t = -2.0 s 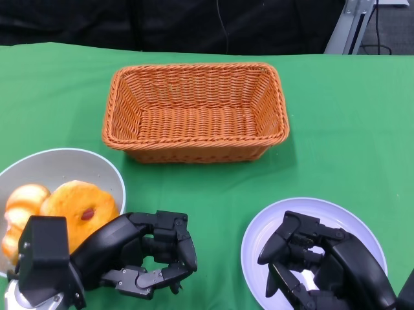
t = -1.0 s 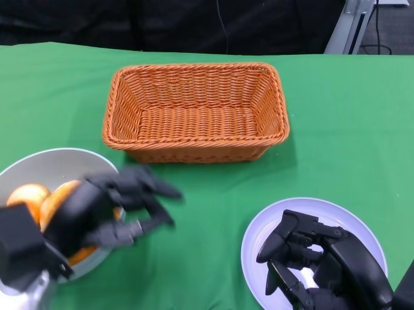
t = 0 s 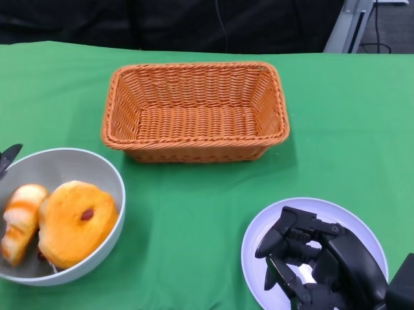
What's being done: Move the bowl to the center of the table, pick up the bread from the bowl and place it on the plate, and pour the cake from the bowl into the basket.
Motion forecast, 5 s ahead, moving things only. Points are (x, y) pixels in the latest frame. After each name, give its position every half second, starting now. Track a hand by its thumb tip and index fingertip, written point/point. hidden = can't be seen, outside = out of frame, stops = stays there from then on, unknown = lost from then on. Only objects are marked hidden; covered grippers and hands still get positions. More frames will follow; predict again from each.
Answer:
grey bowl: (52, 216) (52, 216) (64, 215) (84, 215) (108, 216) (132, 217) (155, 219) (174, 221) (190, 223) stops
round orange bread: (78, 223) (78, 223) (89, 226) (113, 227) (138, 228) (161, 229) (184, 231) (202, 234) (218, 237) stops
striped croissant: (24, 222) (24, 222) (36, 219) (61, 219) (85, 220) (109, 221) (132, 222) (150, 223) (166, 225) stops
chocolate cake slice with cherry: (56, 252) (56, 252) (65, 253) (88, 254) (113, 255) (136, 256) (159, 258) (176, 260) (192, 263) stops
orange wicker basket: (196, 111) (196, 111) (196, 111) (196, 111) (196, 111) (197, 111) (201, 111) (213, 108) (225, 106) stops
left robot hand: (21, 145)/(0, 126) (18, 157)/(0, 138) (39, 156)/(15, 139) (60, 153)/(35, 137) (82, 152)/(58, 138) (105, 153)/(82, 141) (128, 154)/(106, 143) (145, 154)/(123, 143) (161, 156)/(138, 144) (157, 160)/(135, 145) (138, 170)/(128, 147)

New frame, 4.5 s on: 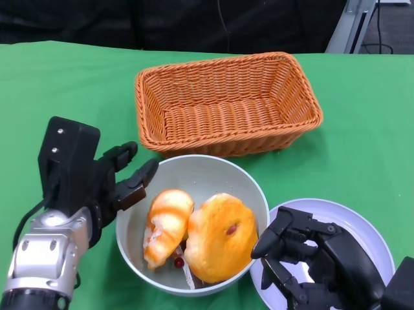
grey bowl: (191, 225) (191, 225) (191, 225) (191, 225) (191, 225) (191, 225) (189, 224) (186, 224) (183, 228) (181, 233) (181, 234)
round orange bread: (221, 238) (221, 238) (221, 238) (221, 238) (221, 238) (221, 237) (219, 235) (217, 234) (211, 243) (207, 248) (206, 242)
striped croissant: (167, 227) (167, 227) (167, 227) (167, 227) (167, 227) (167, 227) (165, 228) (162, 227) (160, 226) (158, 229) (157, 230)
chocolate cake slice with cherry: (194, 264) (194, 264) (194, 264) (194, 264) (194, 264) (194, 264) (193, 263) (191, 262) (184, 268) (180, 274) (184, 273)
lavender plate: (322, 263) (322, 263) (322, 263) (322, 263) (322, 263) (322, 263) (321, 263) (319, 262) (322, 257) (324, 252) (325, 253)
left robot hand: (157, 160)/(135, 145) (138, 170)/(128, 147) (120, 181)/(122, 149) (119, 184)/(125, 168) (122, 183)/(128, 176) (125, 182)/(131, 176) (131, 184)/(137, 178) (135, 183)/(141, 177) stops
right robot hand: (263, 258)/(253, 256) (270, 258)/(258, 254) (277, 257)/(263, 251) (268, 240)/(248, 211) (255, 232)/(233, 188) (243, 227)/(222, 181) (232, 223)/(211, 178) (225, 221)/(205, 176) (220, 231)/(206, 195) (217, 234)/(201, 205) (216, 228)/(199, 201)

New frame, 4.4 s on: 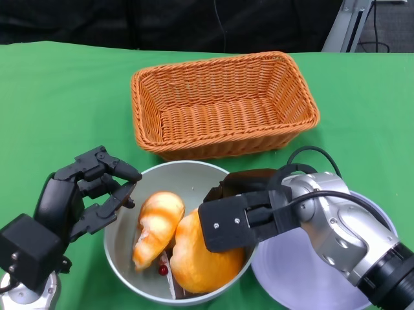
round orange bread: (207, 249) (207, 243) (206, 238) (206, 231) (207, 217) (208, 203) (229, 191) (268, 190) (313, 216) (337, 274) (333, 268)
chocolate cake slice with cherry: (180, 274) (183, 273) (186, 273) (189, 272) (187, 269) (186, 265) (189, 264) (191, 264) (192, 265) stops
left robot hand: (135, 183)/(140, 177) (135, 183)/(140, 177) (135, 183)/(140, 177) (134, 183)/(140, 177) (133, 184)/(139, 178) (132, 185)/(138, 178) (132, 185)/(138, 178) (131, 184)/(136, 177) (128, 182)/(133, 176) (125, 180)/(129, 174) (124, 180)/(128, 174)
right robot hand: (217, 236)/(202, 205) (216, 229)/(199, 201) (215, 223)/(197, 198) (215, 215)/(194, 192) (218, 200)/(193, 180) (220, 185)/(191, 167) (247, 176)/(216, 158) (290, 179)/(258, 158) (335, 205)/(304, 183) (351, 262)/(321, 237) (346, 254)/(318, 223)

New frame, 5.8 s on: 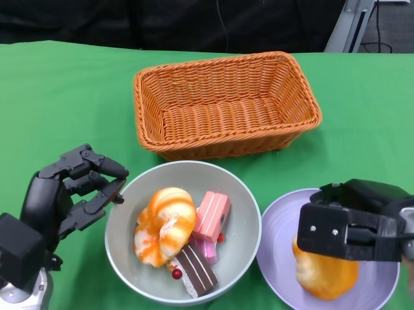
round orange bread: (325, 258) (324, 254) (323, 250) (320, 247) (319, 244) (320, 243) (319, 241) (314, 238) (313, 239) (316, 243) (309, 233)
right robot hand: (336, 240)/(312, 199) (336, 235)/(312, 189) (336, 232)/(312, 184) (335, 231)/(310, 187) (334, 230)/(309, 188) (335, 228)/(312, 185) (333, 225)/(313, 187) (329, 223)/(312, 191) (327, 223)/(311, 187) (330, 226)/(309, 167) (325, 218)/(304, 169)

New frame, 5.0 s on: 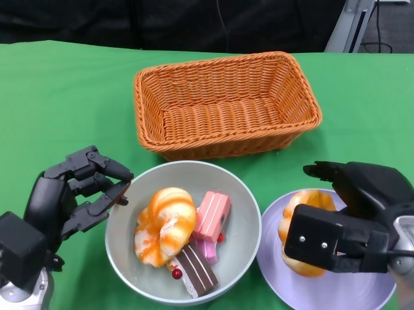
round orange bread: (309, 233) (319, 233) (330, 233) (332, 234) (328, 235) (325, 237) (328, 237) (334, 242) (330, 237) (331, 234) (340, 240)
right robot hand: (325, 218)/(304, 169) (334, 220)/(313, 175) (343, 223)/(323, 180) (344, 223)/(323, 177) (342, 221)/(318, 169) (339, 220)/(312, 161) (340, 217)/(311, 149) (342, 219)/(305, 140) (338, 216)/(306, 141) (340, 215)/(311, 147) (345, 220)/(314, 151)

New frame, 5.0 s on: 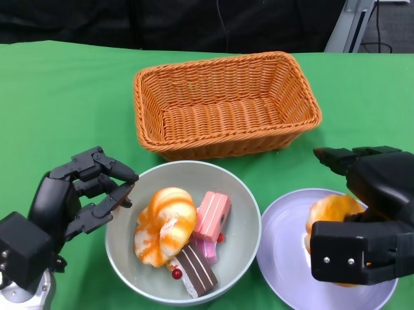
round orange bread: (340, 240) (342, 234) (334, 238) (336, 227) (328, 241) (321, 236) (313, 231) (306, 227) (306, 224) (314, 228) (321, 238)
right robot hand: (345, 220)/(314, 151) (348, 218)/(311, 145) (342, 219)/(310, 159) (346, 212)/(309, 152) (341, 221)/(312, 165) (333, 217)/(311, 170) (326, 212)/(310, 175) (318, 208)/(309, 180) (318, 207)/(308, 181) (320, 210)/(299, 188) (321, 215)/(287, 195)

